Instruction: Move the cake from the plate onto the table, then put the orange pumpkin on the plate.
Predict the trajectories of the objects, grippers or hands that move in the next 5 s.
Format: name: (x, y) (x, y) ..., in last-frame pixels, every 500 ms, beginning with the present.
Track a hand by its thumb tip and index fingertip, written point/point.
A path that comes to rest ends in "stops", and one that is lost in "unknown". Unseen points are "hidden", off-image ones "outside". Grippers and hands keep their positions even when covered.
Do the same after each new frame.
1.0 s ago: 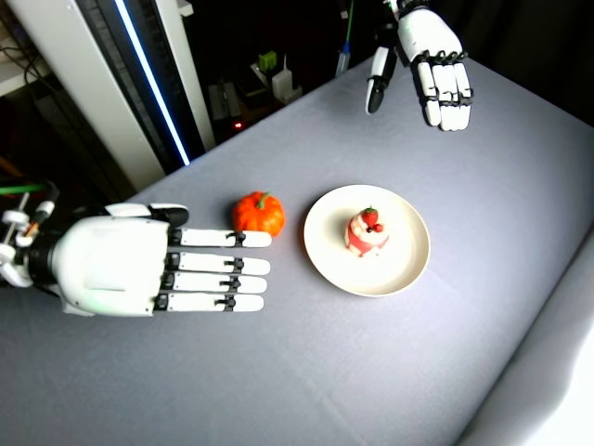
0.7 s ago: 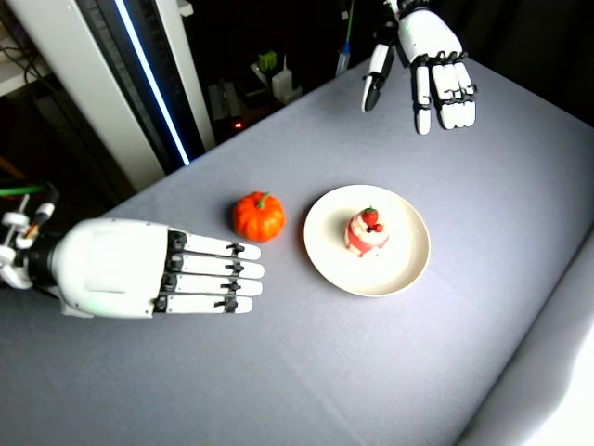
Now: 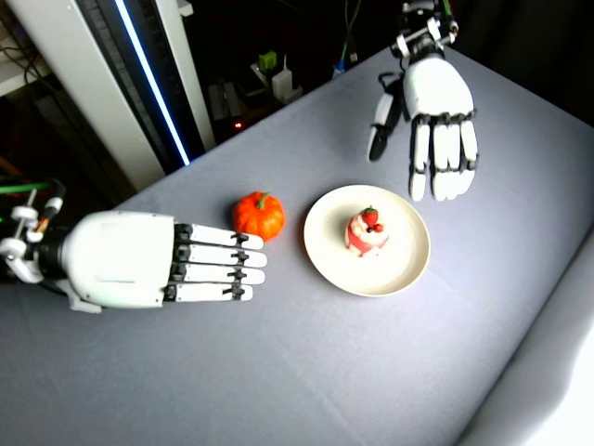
red and white strawberry cake: (367, 232) (367, 232) (367, 232) (373, 202) (380, 172) (387, 142) (385, 149) (383, 154) stops
left robot hand: (184, 243)/(262, 242) (195, 232)/(270, 226) (195, 233)/(271, 229) (196, 232)/(269, 227) (197, 230)/(267, 225) (198, 229)/(265, 224) (220, 218)/(275, 205) (239, 209)/(283, 191) (250, 210)/(282, 197) (278, 210)/(312, 198) (345, 213)/(380, 202)
right robot hand: (372, 158)/(416, 198) (356, 198)/(382, 253) (353, 211)/(371, 254) (360, 187)/(378, 223) (366, 163)/(384, 192) (373, 138)/(391, 161) (359, 128)/(395, 154) (349, 118)/(400, 147) (351, 114)/(406, 140) (350, 110)/(406, 134) (348, 105)/(402, 127)

